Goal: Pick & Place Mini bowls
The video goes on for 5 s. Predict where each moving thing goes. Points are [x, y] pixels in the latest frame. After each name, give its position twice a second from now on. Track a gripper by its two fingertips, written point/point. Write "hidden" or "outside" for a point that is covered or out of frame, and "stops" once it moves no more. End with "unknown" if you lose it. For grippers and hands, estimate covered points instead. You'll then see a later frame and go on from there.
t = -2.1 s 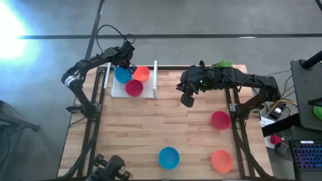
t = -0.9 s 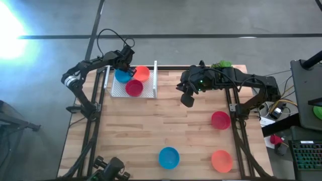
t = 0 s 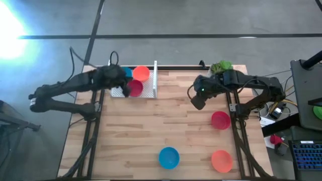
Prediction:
dark red mini bowl: [221, 120] [221, 120] [221, 120] [221, 120] [220, 120] [210, 117] [192, 111] hidden hidden [165, 114] [165, 114]
robot's left gripper: [133, 78]/[133, 78] [135, 84]/[135, 84] stops
robot's right gripper: [196, 96]/[198, 95] [207, 108]/[208, 107] [212, 117]/[215, 115] [208, 123]/[212, 121] [207, 124]/[211, 123] [206, 124]/[206, 123] [186, 118]/[186, 118] [171, 117]/[171, 117] [165, 120]/[165, 120] [167, 123]/[167, 123] [167, 123]/[166, 122]

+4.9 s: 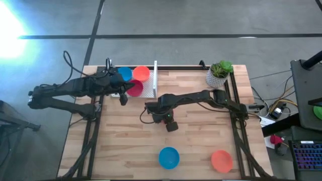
dark red mini bowl: [165, 114] [165, 114] [165, 114] [165, 114] [165, 114] [165, 114] [165, 114] [164, 114] [163, 115] [154, 106] [141, 93]
robot's left gripper: [135, 84]/[135, 84] [135, 84]/[135, 84] [135, 88]/[135, 88] [142, 91]/[143, 92] [150, 99]/[152, 101] [155, 106]/[157, 107] [156, 109]/[158, 110] [157, 110]/[159, 111] [157, 111]/[158, 112] [154, 106]/[154, 106] [133, 90]/[133, 90]
robot's right gripper: [167, 123]/[167, 122] [167, 123]/[165, 120] [168, 113]/[167, 111] [175, 104]/[175, 101] [184, 101]/[183, 98] [189, 99]/[189, 96] stops

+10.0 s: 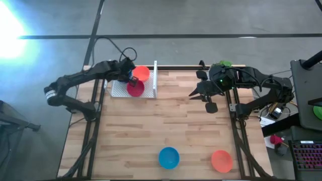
robot's left gripper: [128, 76]/[128, 76] [132, 87]/[132, 87] [133, 98]/[133, 98] [132, 109]/[132, 109] [128, 107]/[128, 107] [129, 118]/[129, 118] [128, 121]/[128, 121] stops
robot's right gripper: [190, 99]/[189, 97] [189, 102]/[189, 100] [189, 112]/[189, 110] [193, 131]/[192, 130] [187, 136]/[186, 135] [175, 148]/[174, 146] [173, 151]/[172, 148] [172, 152]/[172, 149] [173, 154]/[173, 150] [171, 153]/[171, 150] [169, 147]/[169, 147]

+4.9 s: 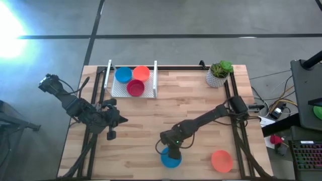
blue mini bowl: [171, 157] [162, 135] [157, 121] [157, 120] [157, 119] [157, 120] [157, 120] [157, 120] [157, 120] [157, 120] [154, 115]
robot's left gripper: [127, 121]/[127, 121] [127, 121]/[127, 121] [128, 118]/[128, 118] [128, 118]/[128, 118] [128, 118]/[128, 118] [128, 118]/[128, 118] [129, 115]/[129, 117] [138, 111]/[140, 114] [145, 111]/[148, 113] [148, 115]/[150, 116] [149, 115]/[152, 117]
robot's right gripper: [171, 150]/[171, 150] [161, 130]/[161, 130] [160, 113]/[160, 113] [161, 114]/[161, 114] [160, 115]/[161, 113] [160, 109]/[161, 108] [167, 108]/[167, 106] [181, 111]/[180, 109] [190, 107]/[189, 105] stops

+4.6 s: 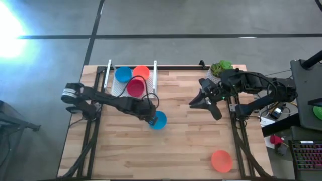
blue mini bowl: [157, 120] [153, 114] [149, 108] [144, 103] [132, 80] [125, 71] [124, 71] [123, 73] stops
robot's left gripper: [149, 115]/[151, 117] [149, 115]/[152, 117] [150, 116]/[150, 116] [138, 99]/[138, 100] [124, 76]/[124, 76] [116, 68]/[116, 68] [121, 65]/[121, 65] [121, 66]/[121, 66] [120, 65]/[120, 66] [121, 61]/[122, 63] [122, 66]/[123, 67]

